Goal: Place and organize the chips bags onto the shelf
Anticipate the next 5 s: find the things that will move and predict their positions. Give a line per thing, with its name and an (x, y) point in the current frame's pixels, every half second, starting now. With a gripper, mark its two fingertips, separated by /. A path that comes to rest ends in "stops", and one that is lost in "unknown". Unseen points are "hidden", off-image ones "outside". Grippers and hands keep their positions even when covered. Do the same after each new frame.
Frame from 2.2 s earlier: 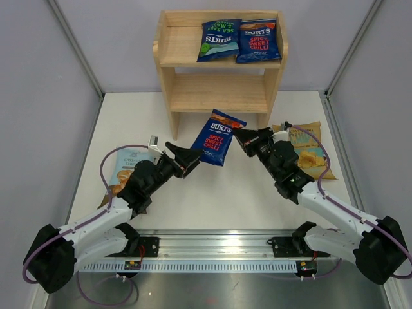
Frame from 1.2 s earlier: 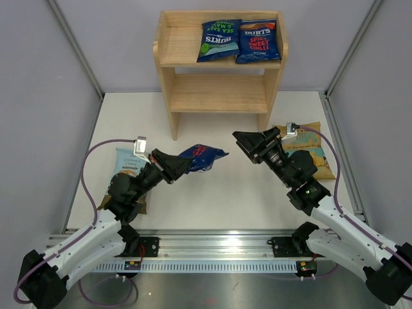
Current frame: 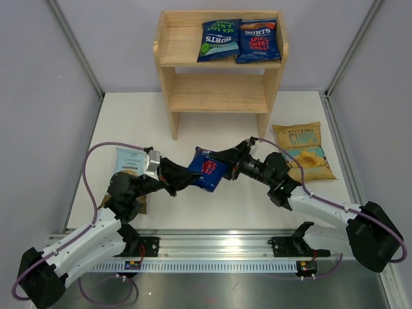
blue Burts spicy sweet chilli bag: (209, 169) (214, 162) (215, 150) (216, 146) (215, 147) (205, 138) (188, 90) (183, 35) (186, 25) (186, 30) (187, 33)
robot's left gripper: (203, 173)/(203, 173) (185, 153)/(195, 170) (192, 153)/(195, 156) (203, 150)/(205, 151) (207, 150)/(208, 150) (198, 146)/(198, 146) (172, 88)/(172, 88) (180, 33)/(181, 32) (181, 21)/(182, 21) (184, 35)/(185, 34) (184, 41)/(192, 34)
robot's right gripper: (210, 154)/(208, 163) (223, 149)/(223, 151) (226, 136)/(226, 137) (224, 133)/(225, 133) (224, 136)/(225, 135) (242, 140)/(248, 137) (261, 150)/(270, 150) (271, 157)/(280, 158) (275, 159)/(284, 161) stops

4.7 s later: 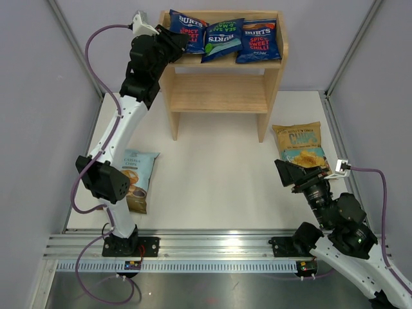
light blue cassava chips bag: (129, 181) (129, 181) (129, 181) (129, 181) (129, 181) (129, 181) (129, 181) (129, 180) (128, 178) (132, 170) (139, 155)
robot's left gripper: (184, 38)/(187, 35) (178, 46)/(190, 35) (170, 56)/(186, 41) (155, 77)/(173, 63) (126, 119)/(147, 108) (110, 159)/(125, 144) (113, 158)/(127, 145) (122, 156)/(130, 143) (127, 148)/(127, 148) (130, 129)/(130, 129) (133, 116)/(133, 116)
robot's right gripper: (276, 159)/(285, 161) (278, 160)/(286, 162) (277, 158)/(287, 161) (266, 157)/(280, 160) (253, 163)/(270, 162) (233, 189)/(247, 179) (228, 212)/(232, 194) (228, 218)/(228, 200) (227, 216)/(228, 199) (222, 205)/(229, 190) (214, 185)/(225, 175)

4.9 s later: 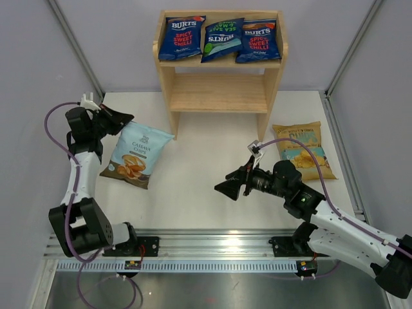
light blue cassava chips bag: (136, 154) (153, 158) (166, 162) (173, 166) (182, 175) (200, 185) (212, 192) (211, 188) (215, 176) (208, 144) (195, 130)
robot's left gripper: (132, 116)/(132, 116) (145, 118)/(145, 118) (160, 124)/(160, 124) (177, 127)/(177, 127) (170, 121)/(180, 126) (177, 137)/(185, 166) (202, 162)/(196, 190) (213, 177)/(210, 187) (216, 162)/(216, 171) (199, 128)/(203, 132) (180, 122)/(180, 123)
robot's right gripper: (215, 186)/(226, 177) (202, 174)/(212, 162) (188, 177)/(194, 158) (184, 166)/(189, 150) (192, 170)/(195, 162) (209, 179)/(211, 169) (219, 186)/(220, 175) (217, 183)/(219, 171) (234, 163)/(251, 143) (240, 174)/(254, 159) (215, 176)/(217, 164)

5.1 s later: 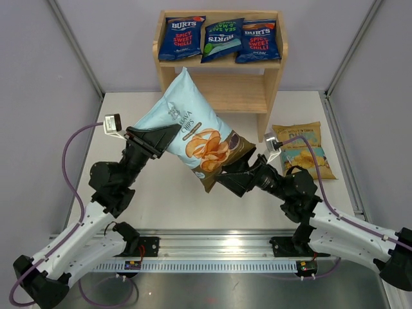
light blue cassava chips bag: (193, 130) (192, 127) (195, 131) (198, 135) (202, 141) (220, 126) (231, 103) (214, 88) (194, 85) (191, 81) (192, 86)
robot's left gripper: (180, 122)/(178, 124) (178, 121)/(174, 121) (184, 123)/(180, 122) (186, 126)/(184, 124) (155, 142)/(169, 135) (123, 150)/(146, 144) (122, 165)/(147, 165) (119, 167)/(144, 168) stops
robot's right gripper: (215, 175)/(215, 162) (215, 159)/(215, 150) (212, 161)/(211, 149) (214, 159)/(214, 154) (212, 165)/(214, 162) (227, 141)/(230, 141) (232, 111)/(235, 114) (210, 94)/(215, 98) (189, 95)/(194, 99) (184, 90)/(191, 98) (183, 93)/(193, 105)

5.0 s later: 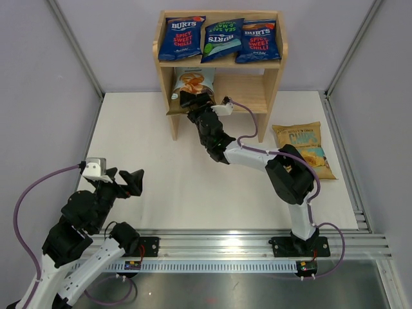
robot's left gripper: (117, 168)/(142, 169) (117, 168)/(142, 169) (118, 168)/(143, 170) (118, 168)/(143, 169) (118, 168)/(143, 169) (118, 168)/(143, 169) (121, 168)/(145, 169) (153, 166)/(173, 166) (205, 170)/(220, 169) (260, 167)/(274, 164) (277, 166)/(292, 162)
robot's right gripper: (183, 93)/(193, 105) (186, 100)/(197, 114) (193, 107)/(204, 120) (193, 108)/(199, 115) (191, 101)/(196, 107) (190, 102)/(199, 114) (203, 114)/(214, 124) (229, 134)/(247, 140) (272, 159)/(292, 164) (290, 170)/(308, 174) (293, 174)/(308, 179)

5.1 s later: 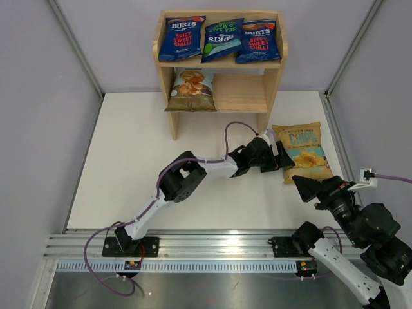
yellow kettle chips bag: (303, 153) (303, 153) (299, 156) (284, 170) (267, 167) (229, 145) (189, 121) (203, 123) (211, 128) (224, 128) (243, 115)
robot's left gripper: (278, 167)/(293, 163) (284, 165)/(296, 162) (287, 166)/(288, 166) (270, 179)/(270, 179) (249, 180)/(249, 180) (211, 160)/(211, 160) (182, 147)/(182, 147) (198, 148)/(198, 148) (204, 150)/(206, 150) (177, 152)/(191, 151) (152, 157)/(173, 158)
robot's right gripper: (294, 175)/(308, 179) (292, 177)/(304, 180) (292, 177)/(303, 180) (290, 173)/(302, 177) (292, 169)/(305, 172) (255, 173)/(263, 167) (224, 166)/(227, 163) (222, 153)/(225, 149) (227, 147)/(229, 146) (235, 146)/(237, 147) (249, 128)/(251, 131)

